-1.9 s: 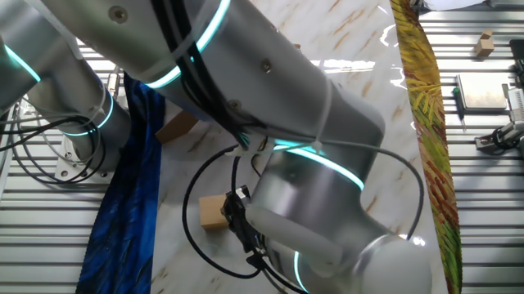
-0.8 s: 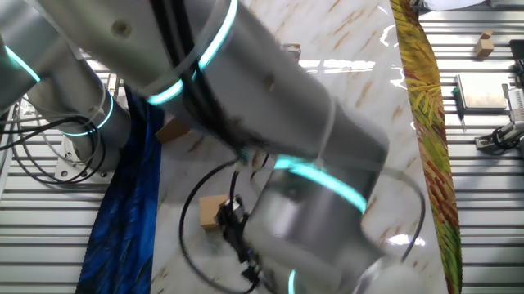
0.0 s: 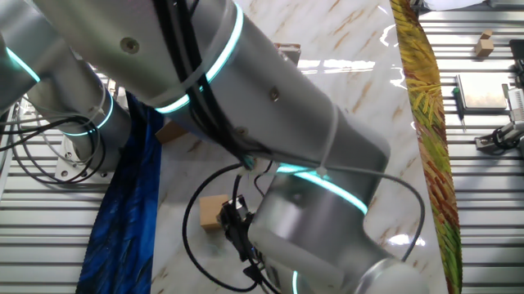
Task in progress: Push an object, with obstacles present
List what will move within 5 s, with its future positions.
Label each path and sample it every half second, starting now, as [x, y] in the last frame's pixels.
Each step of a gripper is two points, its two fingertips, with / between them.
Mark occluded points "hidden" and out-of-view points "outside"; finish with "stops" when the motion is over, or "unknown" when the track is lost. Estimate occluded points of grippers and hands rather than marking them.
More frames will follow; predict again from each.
robot gripper: [235, 223]/[238, 218] [241, 213]/[245, 208] [245, 210]/[248, 205] [245, 208]/[248, 203] [244, 207]/[247, 203] [238, 211]/[242, 206] [234, 218]/[238, 213] [231, 223]/[235, 218] [226, 224]/[230, 219] [223, 225]/[226, 220] [223, 227]/[226, 222]

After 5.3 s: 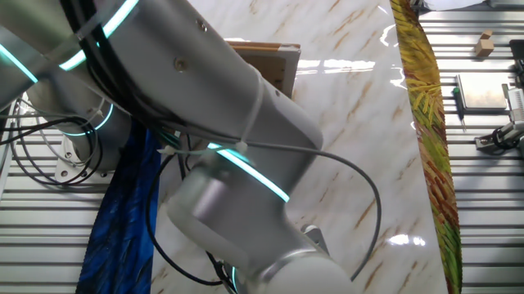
robot gripper: [224, 228]/[227, 223] [227, 223]/[230, 218] [226, 221]/[229, 216] [225, 219]/[228, 214] [224, 216]/[227, 212] [215, 227]/[218, 222] [215, 227]/[219, 222] [220, 217]/[224, 212] [228, 206]/[232, 201] [237, 192]/[241, 187] [246, 176]/[250, 171]

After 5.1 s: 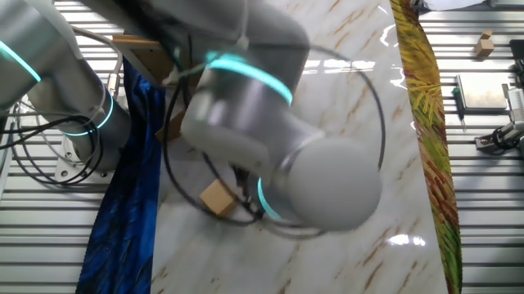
robot gripper: [248, 173]/[251, 168] [254, 163]/[257, 158] [248, 175]/[251, 170] [242, 188]/[245, 183] [240, 191]/[243, 186] [243, 185]/[246, 180] [242, 188]/[245, 183] [240, 191]/[244, 187] [238, 197]/[242, 192] [248, 180]/[251, 175] [252, 175]/[255, 170]

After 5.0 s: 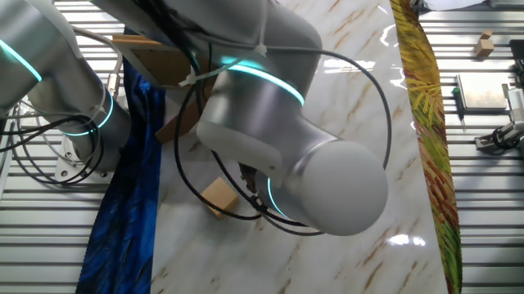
small brown cardboard box: [219, 198] [219, 198] [217, 203] [213, 208] stops
robot gripper: [252, 175]/[255, 170] [246, 187]/[249, 182] [238, 198]/[242, 194] [233, 207]/[236, 202] [233, 207]/[237, 203] [237, 203]/[241, 198] [242, 199]/[245, 194] [240, 202]/[244, 197] [246, 187]/[249, 182] [253, 179]/[256, 175] [257, 183]/[260, 178]

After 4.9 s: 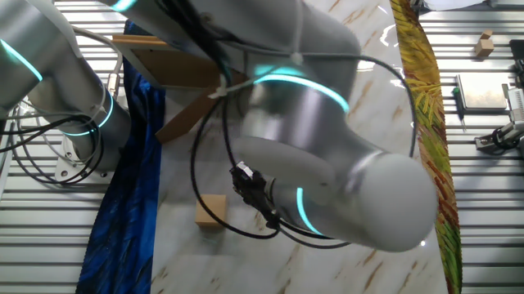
robot gripper: [257, 182]/[260, 177] [257, 185]/[260, 180] [259, 185]/[262, 180] [260, 185]/[263, 180] [259, 189]/[262, 184] [257, 194]/[260, 189] [261, 185]/[264, 180] [249, 204]/[252, 200] [233, 221]/[236, 216] [232, 220]/[236, 216] [248, 198]/[251, 193]

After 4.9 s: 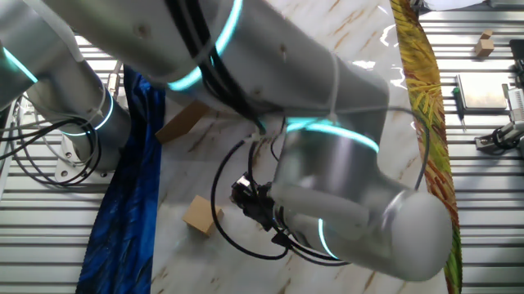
robot gripper: [248, 198]/[251, 193] [248, 201]/[251, 196] [243, 200]/[246, 195] [238, 199]/[241, 194] [229, 210]/[232, 205] [230, 214]/[234, 209] [241, 207]/[244, 203] [238, 212]/[242, 207] [232, 220]/[235, 215] [228, 222]/[231, 217] [224, 221]/[228, 216]

